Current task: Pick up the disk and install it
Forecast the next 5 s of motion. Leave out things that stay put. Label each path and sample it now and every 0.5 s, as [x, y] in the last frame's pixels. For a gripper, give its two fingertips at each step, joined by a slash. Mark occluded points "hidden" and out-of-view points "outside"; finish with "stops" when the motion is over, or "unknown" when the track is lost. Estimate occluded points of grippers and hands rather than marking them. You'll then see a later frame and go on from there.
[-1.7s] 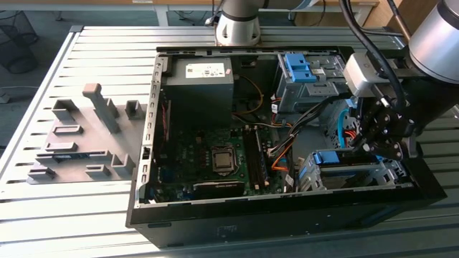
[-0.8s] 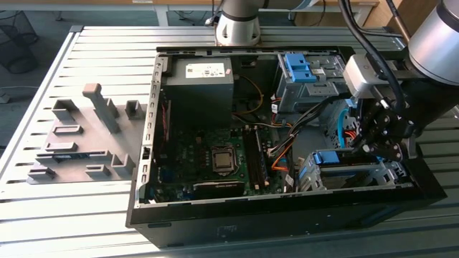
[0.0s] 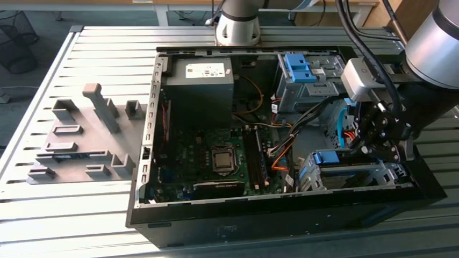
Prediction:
gripper: [355, 149]/[356, 152] [355, 149]/[356, 152] [355, 146]/[358, 153] [358, 143]/[361, 150] [359, 145]/[360, 147] [360, 146]/[360, 146] [360, 146]/[360, 146] [360, 146]/[360, 146] [359, 146]/[359, 146] [357, 144]/[357, 145] [361, 139]/[361, 140]

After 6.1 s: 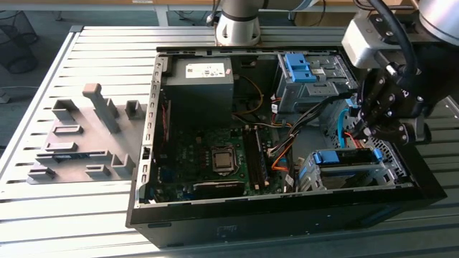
gripper: [357, 135]/[358, 136] [360, 128]/[360, 129] [359, 122]/[359, 123] [356, 116]/[356, 117] [355, 111]/[355, 111] [354, 107]/[354, 108] [352, 105]/[352, 106] [350, 103]/[352, 107] [348, 99]/[351, 105] [347, 102]/[351, 109] [347, 104]/[350, 110]

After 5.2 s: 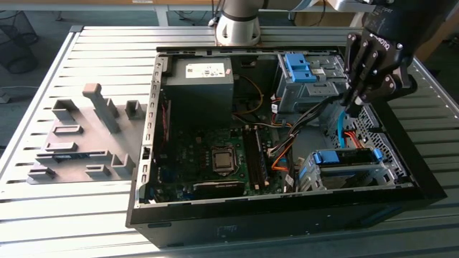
gripper: [347, 105]/[350, 112] [347, 109]/[351, 116] [346, 113]/[350, 119] [347, 117]/[349, 120] [347, 119]/[349, 122] [347, 120]/[348, 123] [343, 117]/[345, 120] [344, 121]/[345, 124] [345, 126]/[346, 129] [346, 131]/[347, 135] [346, 133]/[348, 136]

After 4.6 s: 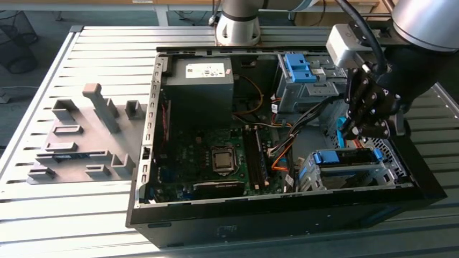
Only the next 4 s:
gripper: [346, 132]/[347, 136] [346, 133]/[348, 136] [346, 133]/[347, 136] [346, 134]/[348, 137] [346, 134]/[348, 138] [347, 137]/[348, 140] [347, 139]/[348, 143] stops

